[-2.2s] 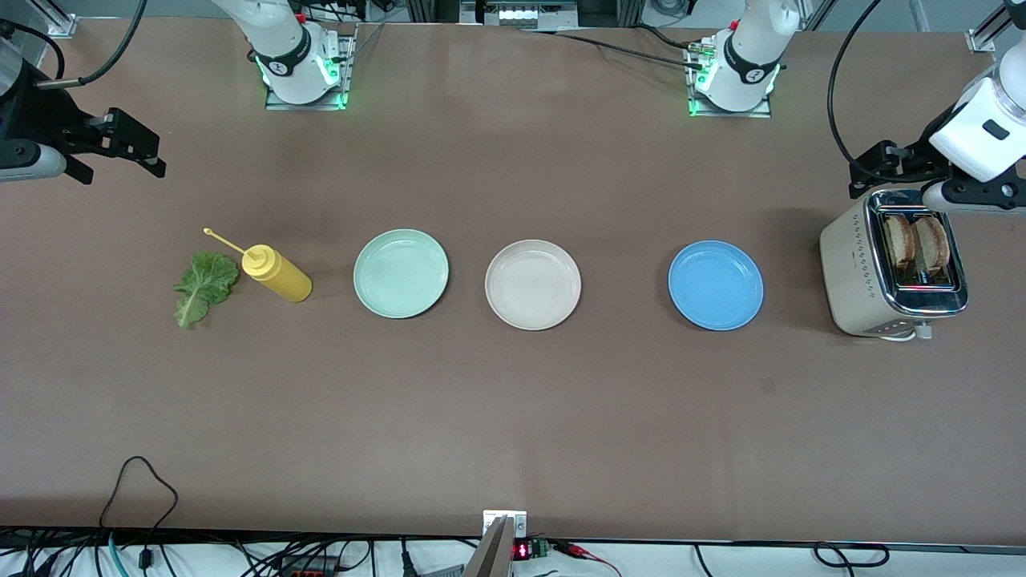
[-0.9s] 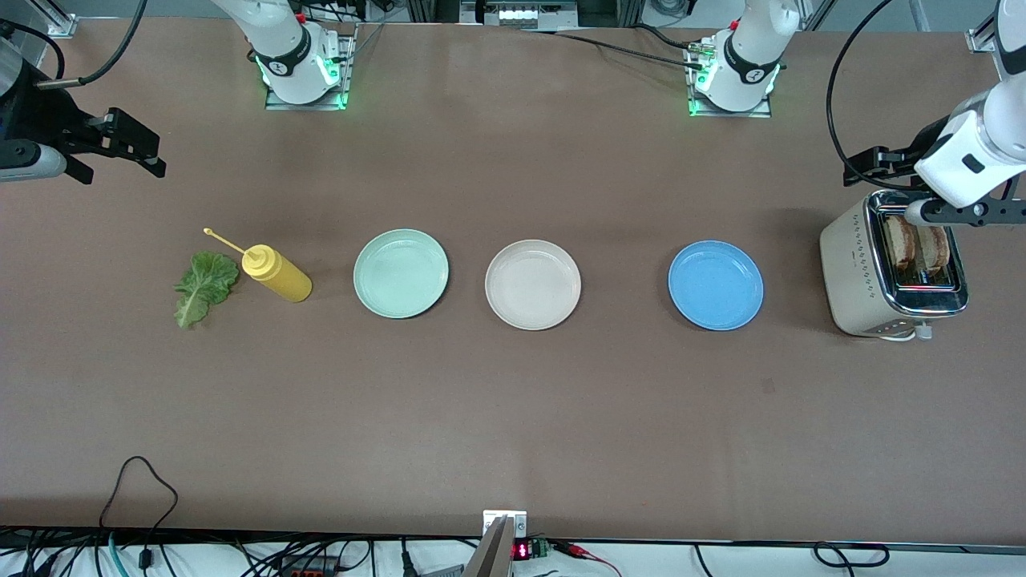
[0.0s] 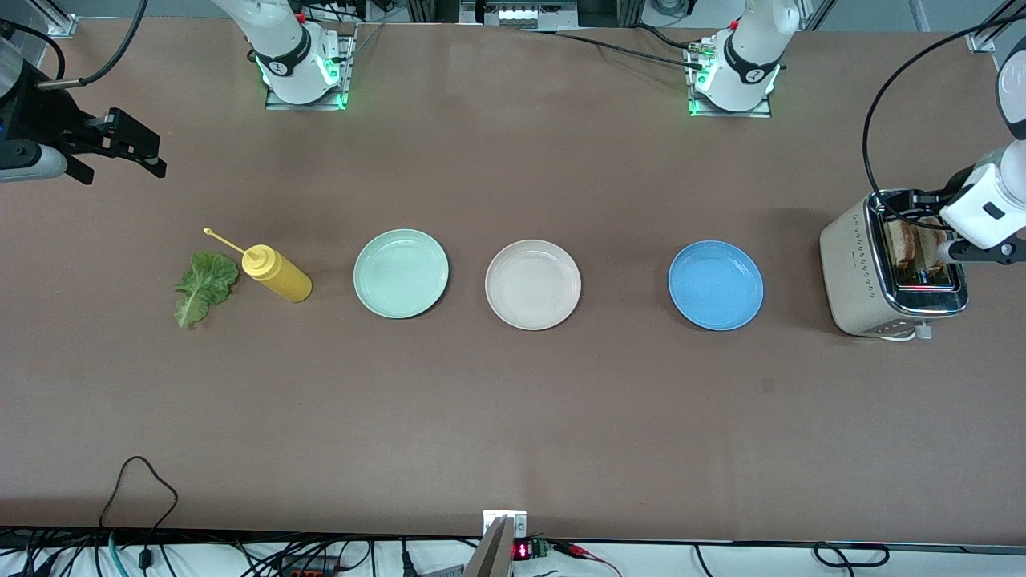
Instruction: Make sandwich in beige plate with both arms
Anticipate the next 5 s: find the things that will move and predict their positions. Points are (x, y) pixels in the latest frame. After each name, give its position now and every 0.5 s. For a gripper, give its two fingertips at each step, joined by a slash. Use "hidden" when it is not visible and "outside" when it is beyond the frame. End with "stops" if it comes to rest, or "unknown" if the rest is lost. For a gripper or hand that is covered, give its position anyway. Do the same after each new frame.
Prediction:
bread slice: (899, 242) (899, 242) (899, 242) (902, 241) (905, 239) (909, 226) (795, 221) (642, 242) (558, 268) (539, 284) (535, 281)
robot's left gripper: (890, 216)/(953, 215) (881, 237)/(939, 238) (874, 240)/(926, 240) (892, 238)/(905, 238) (903, 233)/(908, 233) (930, 205)/(936, 205) (810, 199)/(815, 201) (654, 230)/(657, 231) (566, 265)/(568, 265) (555, 281)/(557, 282) (551, 276)/(552, 277)
robot's right gripper: (93, 178)/(160, 172) (94, 178)/(160, 172) (96, 178)/(163, 172) (96, 178)/(163, 172) (96, 178)/(163, 172) (96, 178)/(163, 172) (97, 178)/(164, 172) (97, 178)/(164, 172) (97, 178)/(164, 172) (103, 183)/(168, 176) (110, 202)/(171, 180)

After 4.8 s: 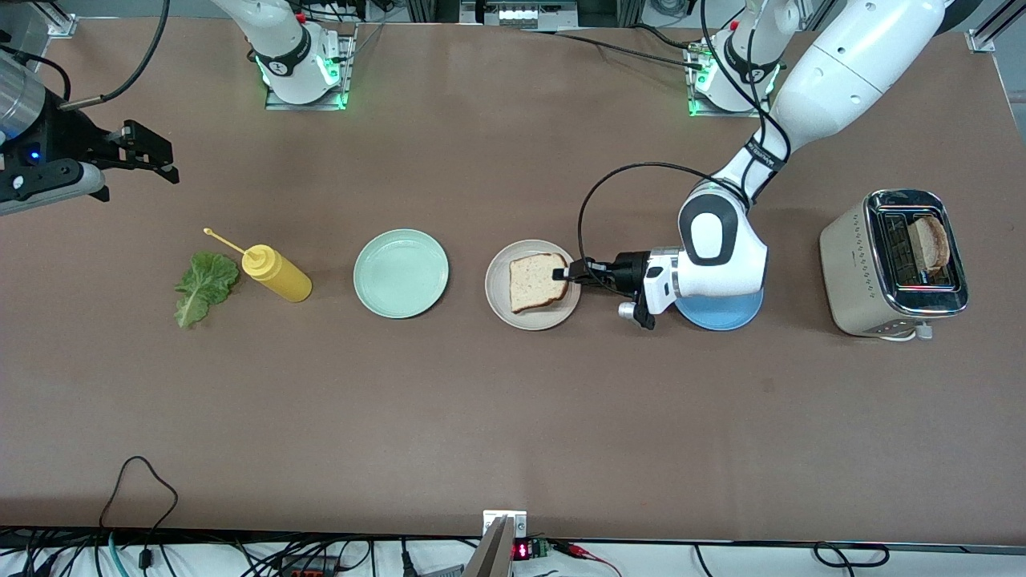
yellow mustard bottle: (277, 272) (277, 272) (277, 272) (277, 272) (277, 272) (277, 272) (277, 272) (278, 273) (284, 276) (284, 294) (310, 306)
robot's left gripper: (554, 276)/(555, 277) (548, 274)/(549, 275) (543, 271)/(544, 272) (543, 271)/(550, 280) (560, 264)/(575, 287) (591, 253)/(613, 282) (644, 241)/(676, 271) (718, 249)/(770, 270) (815, 260)/(886, 270) (826, 263)/(893, 260) (837, 231)/(902, 227)
robot's right gripper: (109, 196)/(173, 179) (110, 223)/(157, 191) (114, 265)/(136, 219) (145, 291)/(155, 240) (199, 300)/(206, 254) (235, 300)/(243, 257) (266, 291)/(275, 249) (287, 295)/(296, 254) (299, 291)/(305, 265) (305, 310)/(309, 288) (321, 326)/(327, 304)

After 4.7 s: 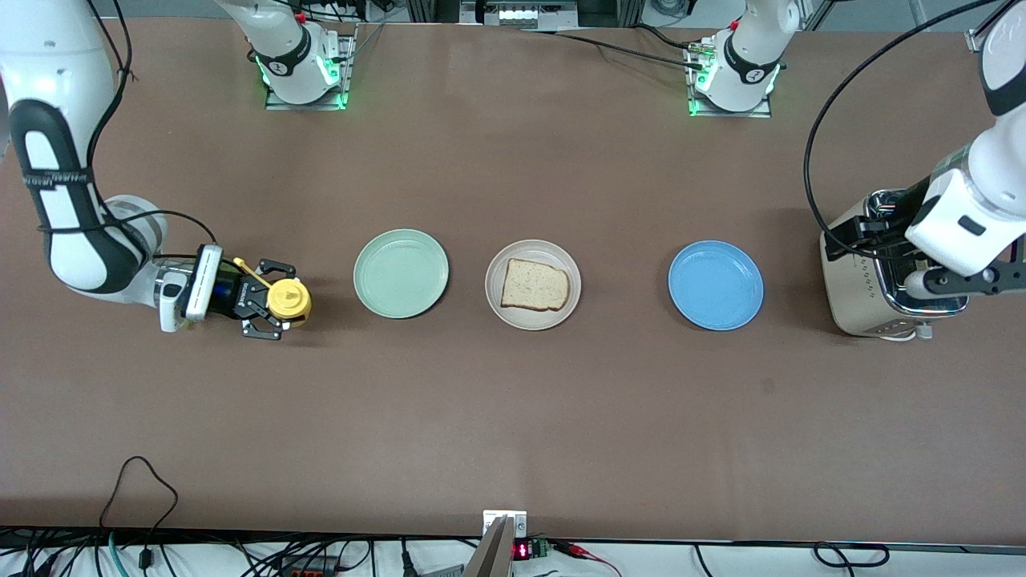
yellow mustard bottle: (289, 300) (325, 309) (372, 309) (420, 305) (444, 301) (454, 297) (463, 292) (473, 287) (481, 285) (474, 293) (446, 308)
robot's left gripper: (830, 254)/(896, 249) (840, 210)/(906, 207) (830, 198)/(896, 196) (831, 196)/(896, 194) (831, 196)/(896, 194) (831, 196)/(896, 194) (824, 195)/(889, 194) stops
robot's right gripper: (311, 319)/(315, 296) (333, 327)/(339, 306) (379, 329)/(385, 309) (430, 327)/(436, 308) (446, 325)/(450, 308) (462, 315)/(462, 298) (460, 313)/(457, 298) (474, 311)/(469, 296) (481, 308)/(476, 293) (473, 319)/(471, 304) (445, 335)/(448, 317)

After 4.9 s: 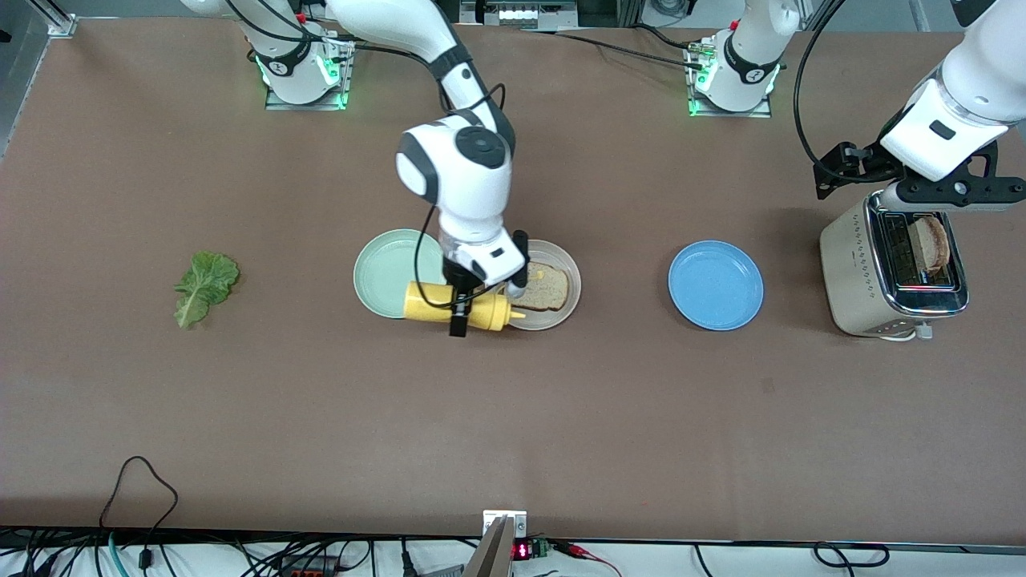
yellow mustard bottle: (459, 306) (389, 316) (327, 309) (268, 296) (272, 288) (282, 279) (290, 275) stops
robot's right gripper: (455, 332)/(457, 315) (385, 343)/(391, 321) (338, 331)/(343, 307) (288, 315)/(291, 291) (282, 298)/(283, 276) (301, 285)/(302, 266) (310, 282)/(311, 264) (311, 286)/(313, 259) (305, 294)/(308, 252) (272, 289)/(275, 247) (203, 294)/(205, 247)

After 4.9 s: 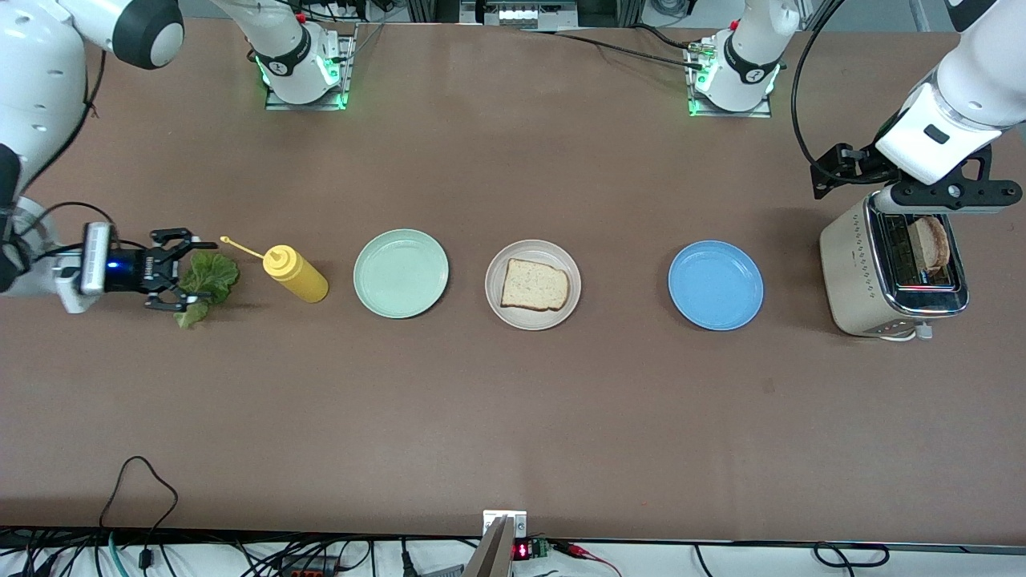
green lettuce leaf: (205, 285) (205, 285) (205, 285) (205, 285) (205, 285) (207, 284) (209, 283) (210, 282) (212, 281) (214, 283) (191, 304)
robot's right gripper: (214, 292)/(216, 247) (192, 293)/(191, 244) (154, 284)/(159, 230) (126, 272)/(150, 225) (106, 284)/(145, 247) (141, 291)/(179, 267) (170, 292)/(210, 279) (181, 291)/(220, 284) (191, 292)/(213, 288) (200, 293)/(204, 292) (171, 317)/(175, 316)

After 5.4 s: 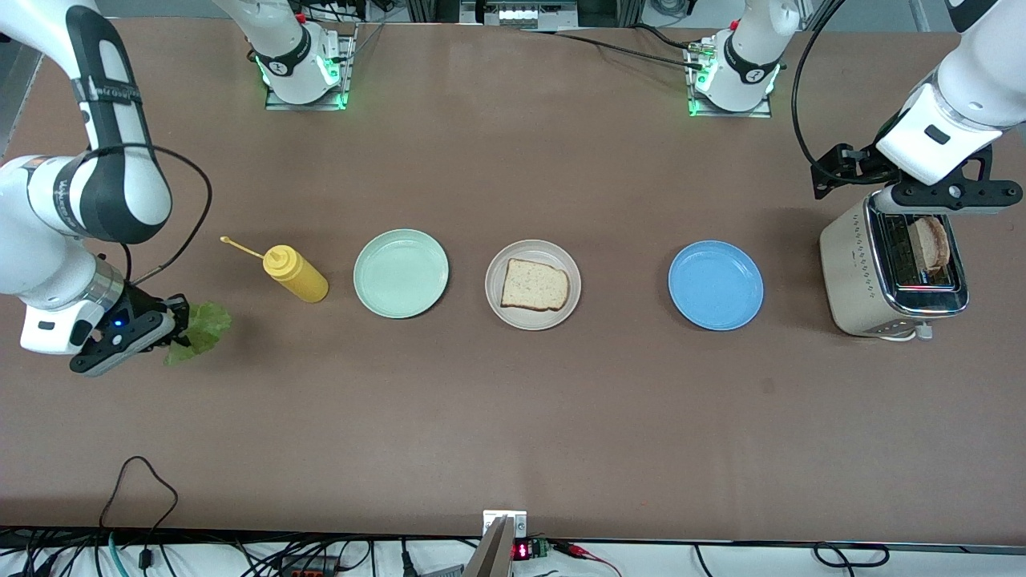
green lettuce leaf: (197, 330) (265, 341) (382, 305) (485, 287) (529, 292) (533, 297) stops
robot's left gripper: (818, 194)/(883, 194) (818, 194)/(883, 194) (818, 194)/(883, 194) (818, 194)/(884, 194) (818, 194)/(884, 194) (818, 194)/(884, 194) (818, 194)/(884, 194) (818, 194)/(884, 194) (823, 195)/(887, 193) (890, 219)/(953, 211) (932, 251)/(993, 250)
robot's right gripper: (179, 346)/(183, 344) (257, 356)/(259, 353) (378, 321)/(381, 318) (477, 300)/(479, 297) (519, 301)/(521, 298) (526, 303)/(530, 298) (519, 310)/(544, 282) (498, 317)/(534, 286) (372, 327)/(421, 301) (211, 302)/(266, 287) (106, 242)/(170, 237)

